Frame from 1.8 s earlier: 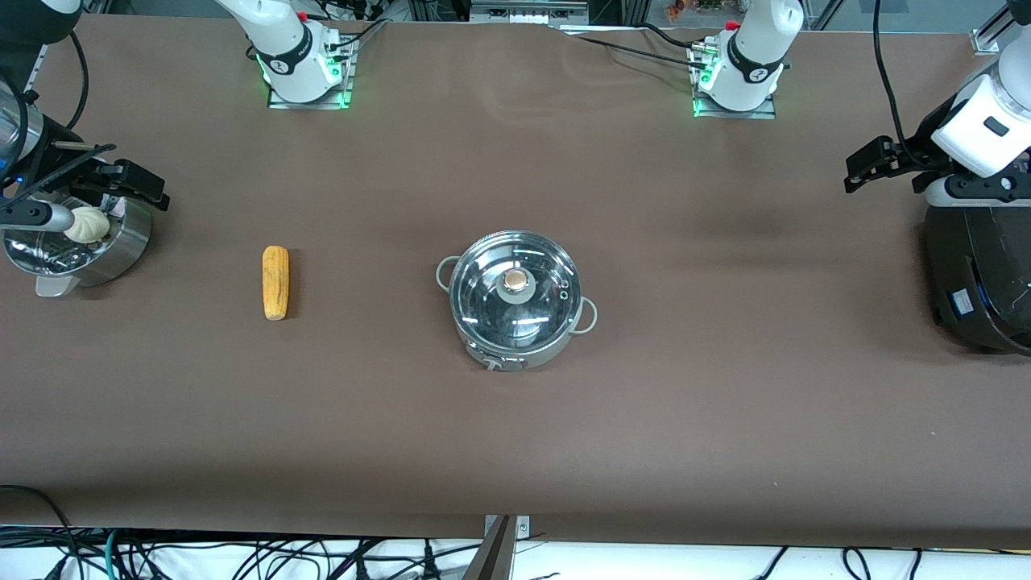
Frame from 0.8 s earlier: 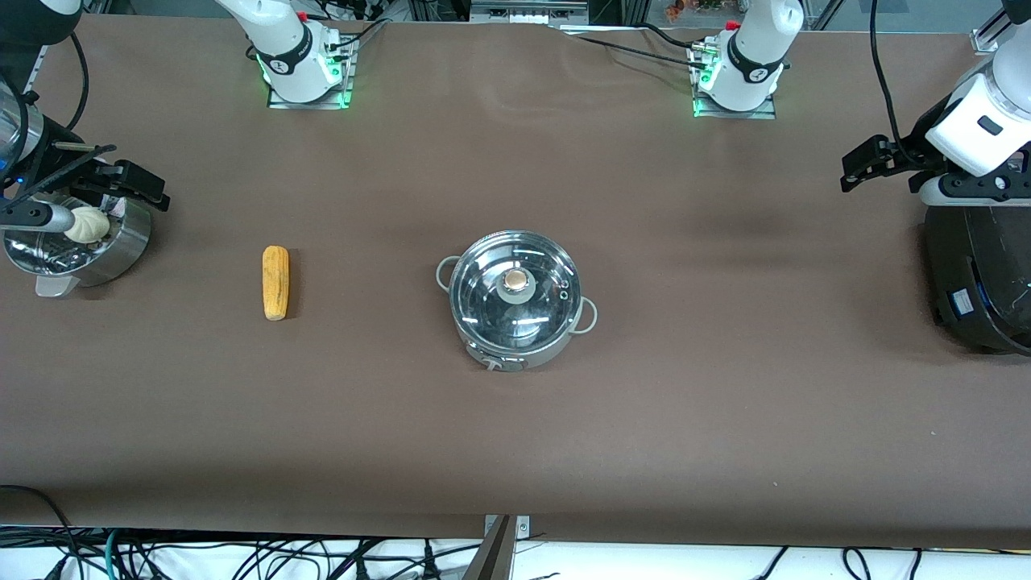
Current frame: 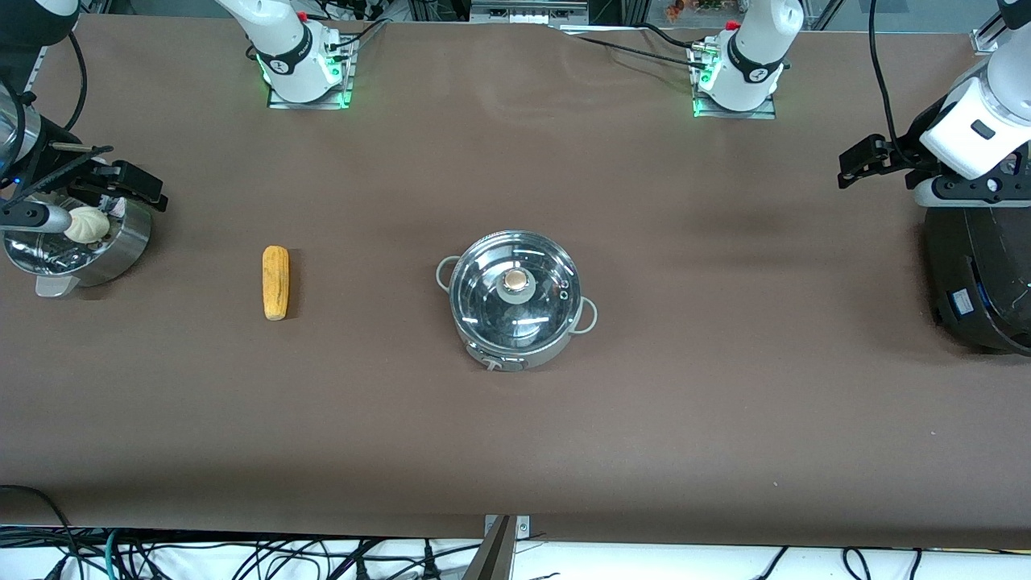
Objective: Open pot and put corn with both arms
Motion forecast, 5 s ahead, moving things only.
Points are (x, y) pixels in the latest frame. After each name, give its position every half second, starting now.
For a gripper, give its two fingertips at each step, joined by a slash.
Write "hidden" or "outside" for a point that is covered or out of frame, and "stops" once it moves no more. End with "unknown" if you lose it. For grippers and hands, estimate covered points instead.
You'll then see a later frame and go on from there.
yellow corn cob: (275, 282) (275, 282) (275, 282) (275, 282) (275, 282) (275, 282) (273, 282) (266, 290) (227, 270) (187, 250) (155, 234)
robot's left gripper: (843, 181)/(905, 182) (842, 183)/(904, 183) (843, 183)/(905, 183) (845, 183)/(907, 183) (822, 186)/(883, 188) (674, 236)/(727, 233) (569, 258)/(619, 247) (503, 271)/(548, 258) (487, 274)/(530, 262) (495, 278)/(527, 268) (503, 288)/(535, 278)
robot's right gripper: (101, 201)/(162, 206) (101, 201)/(162, 206) (118, 208)/(176, 212) (150, 220)/(204, 225) (210, 254)/(255, 258) (242, 277)/(282, 281) (259, 281)/(280, 282) (257, 290)/(269, 290) (208, 281)/(221, 282) (155, 240)/(171, 242) (147, 233)/(163, 234)

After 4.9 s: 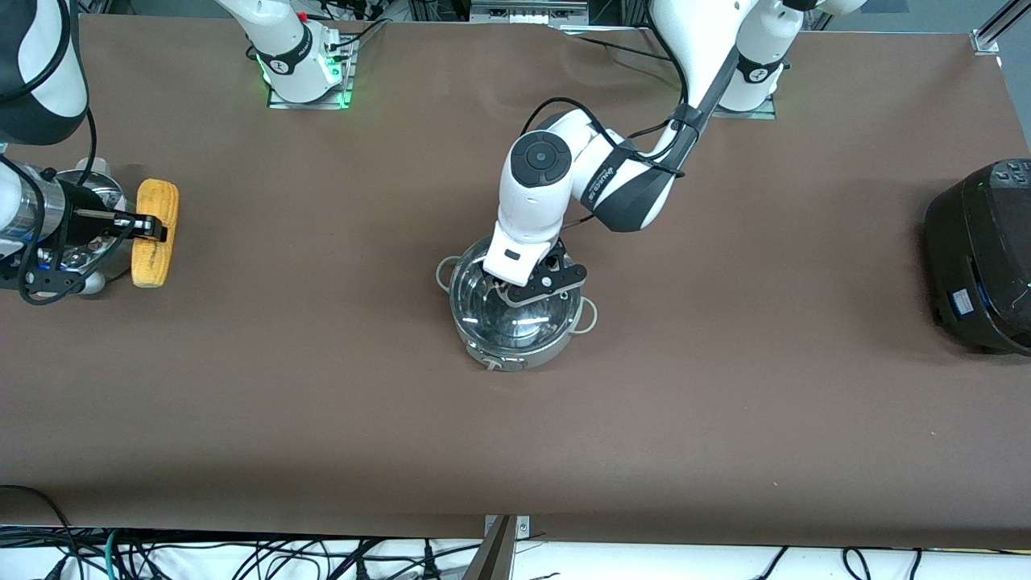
yellow corn cob: (155, 234) (155, 234) (157, 233) (160, 232) (254, 231) (410, 264) (507, 303) (533, 298) (524, 298) stops
glass pot lid with knob: (515, 290) (515, 290) (528, 286) (543, 281) (667, 274) (747, 277) (748, 291) (738, 293) stops
robot's left gripper: (502, 286)/(534, 275) (503, 289)/(533, 279) (503, 287)/(527, 279) (514, 276)/(540, 268) (669, 273)/(698, 271) (765, 273)/(791, 274) (739, 285)/(762, 287) (737, 285)/(761, 287) (753, 266)/(799, 270) (834, 215)/(890, 219) (882, 180)/(948, 183)
robot's right gripper: (147, 233)/(163, 234) (148, 233)/(163, 234) (149, 232)/(164, 234) (151, 232)/(167, 233) (234, 223)/(249, 227) (411, 261)/(424, 266) (512, 307)/(522, 312) (527, 293)/(538, 297) (502, 279)/(539, 291) (450, 275)/(495, 294) (338, 249)/(392, 263)

